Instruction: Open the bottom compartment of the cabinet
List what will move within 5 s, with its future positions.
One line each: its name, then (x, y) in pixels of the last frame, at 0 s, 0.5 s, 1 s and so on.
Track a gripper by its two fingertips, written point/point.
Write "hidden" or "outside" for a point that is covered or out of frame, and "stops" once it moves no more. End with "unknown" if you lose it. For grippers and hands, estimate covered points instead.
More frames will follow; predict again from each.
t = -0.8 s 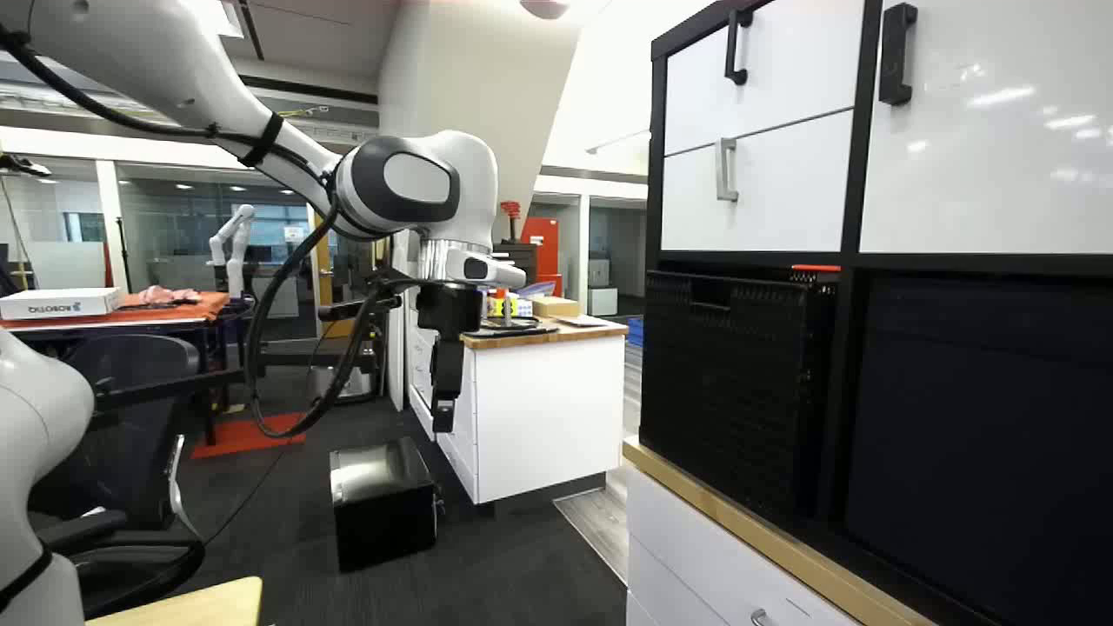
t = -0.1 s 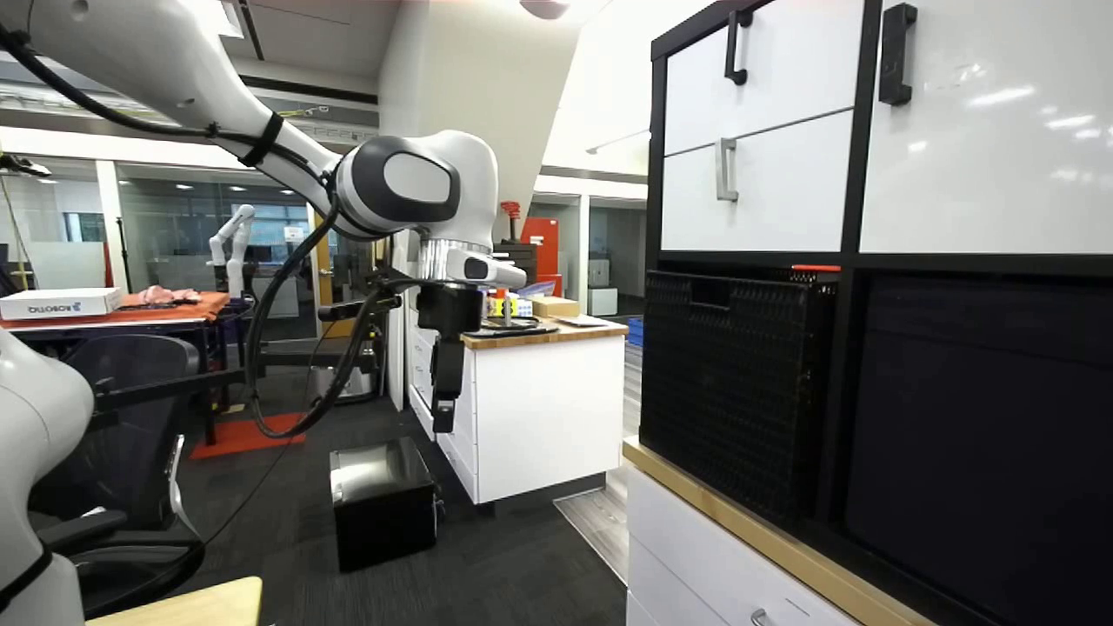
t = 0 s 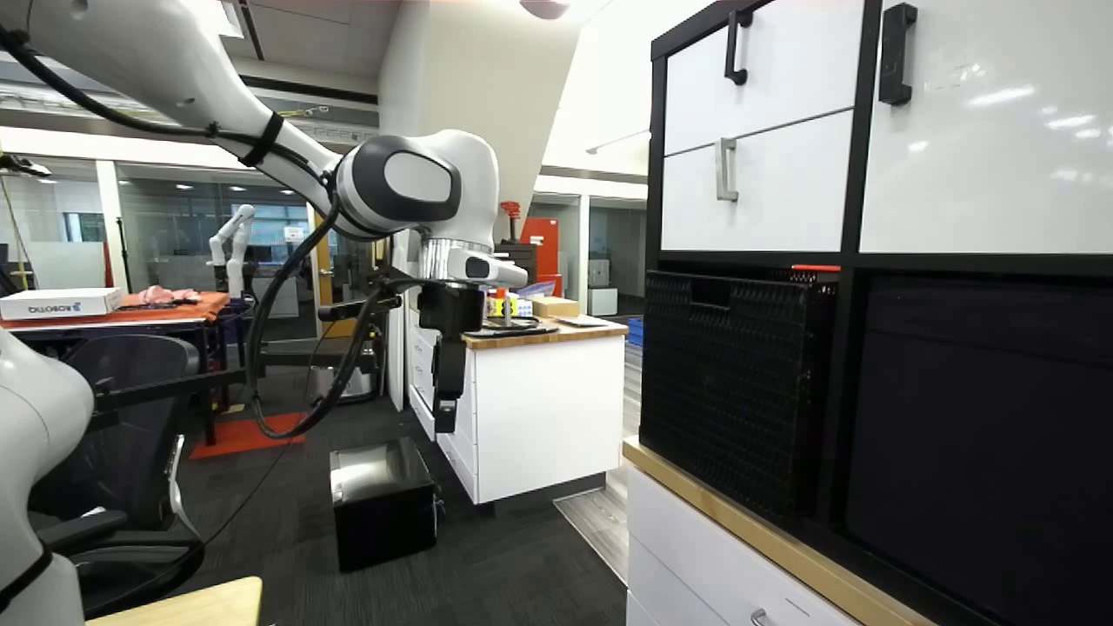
gripper: (447, 431)/(443, 416) (493, 422)/(478, 408) (562, 407)/(524, 399) (606, 381)/(550, 382) (627, 345)/(567, 359) (629, 336)/(570, 353) (629, 337)/(570, 354) (645, 316)/(587, 340) (673, 279)/(618, 312) (688, 256)/(639, 295) (689, 264)/(646, 304)

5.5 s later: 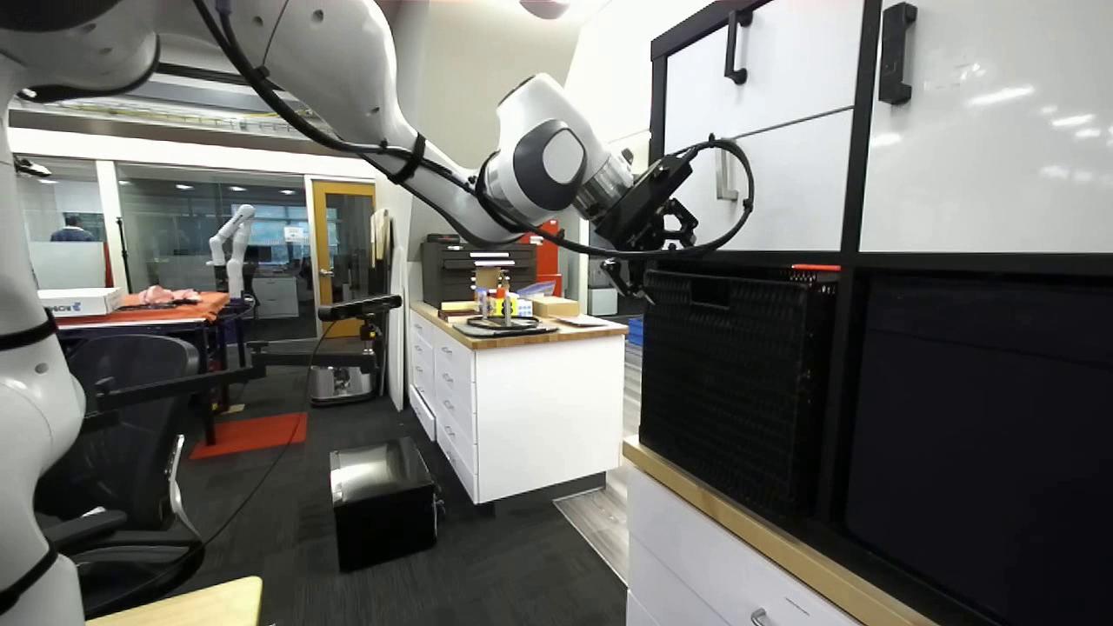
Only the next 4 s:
black woven basket: (736, 386) (736, 386) (736, 386) (735, 387) (731, 389) (720, 395) (716, 397) stops
gripper: (695, 260)/(657, 301) (706, 263)/(669, 303) (711, 287)/(686, 313) (700, 301)/(692, 309) (689, 306)/(684, 311) (665, 308)/(659, 313) (644, 303)/(632, 314) (638, 269)/(605, 296) (646, 251)/(590, 278)

